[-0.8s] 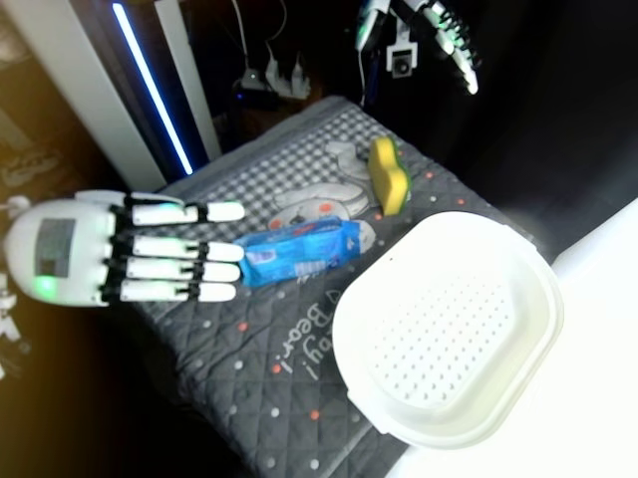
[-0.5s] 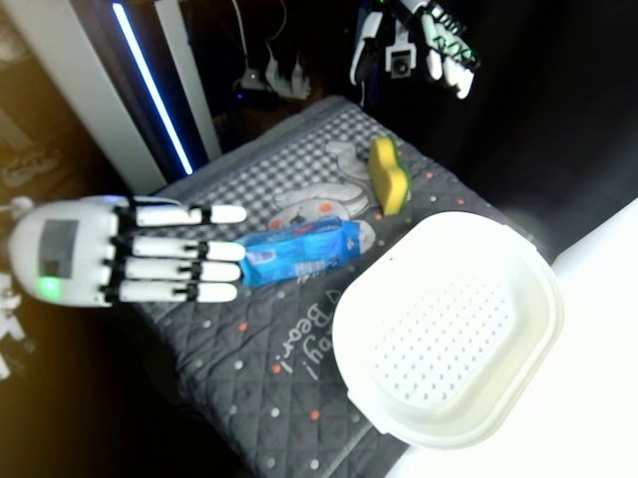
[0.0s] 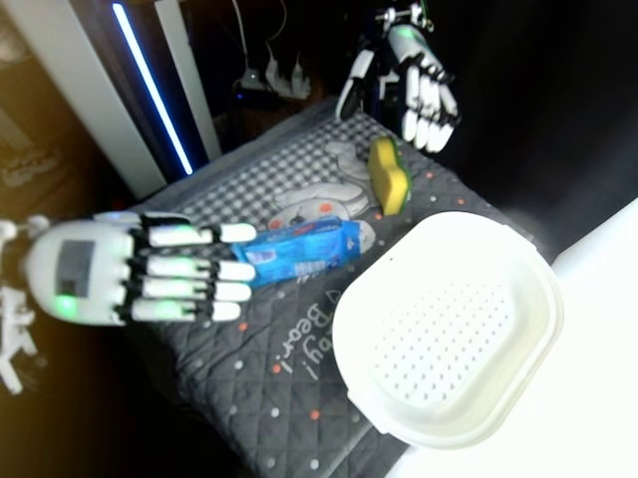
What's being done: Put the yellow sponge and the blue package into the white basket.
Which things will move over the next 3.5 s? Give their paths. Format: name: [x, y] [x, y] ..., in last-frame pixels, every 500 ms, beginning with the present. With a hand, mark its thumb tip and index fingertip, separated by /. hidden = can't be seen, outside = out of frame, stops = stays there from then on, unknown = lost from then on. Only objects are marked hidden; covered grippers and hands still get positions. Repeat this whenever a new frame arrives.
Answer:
yellow sponge: [389, 175] [389, 175] [389, 175] [390, 175] [392, 146] [400, 118] [442, 151] [475, 214]
blue package: [298, 252] [298, 252] [299, 249] [300, 247] [277, 257] [287, 249] [378, 255] [432, 280]
left robot hand: [189, 220]/[254, 233] [220, 220]/[295, 226] [246, 223]/[304, 224] [271, 226]/[313, 222] [264, 232]/[294, 228] [269, 220]/[301, 213] [368, 224]/[402, 215] [427, 246]/[461, 245]
right robot hand: [339, 118]/[408, 139] [347, 131]/[415, 156] [359, 150]/[402, 174] [370, 169]/[390, 193] [376, 153]/[392, 159] [378, 119]/[387, 121] [419, 153]/[437, 153] [454, 207]/[493, 223]

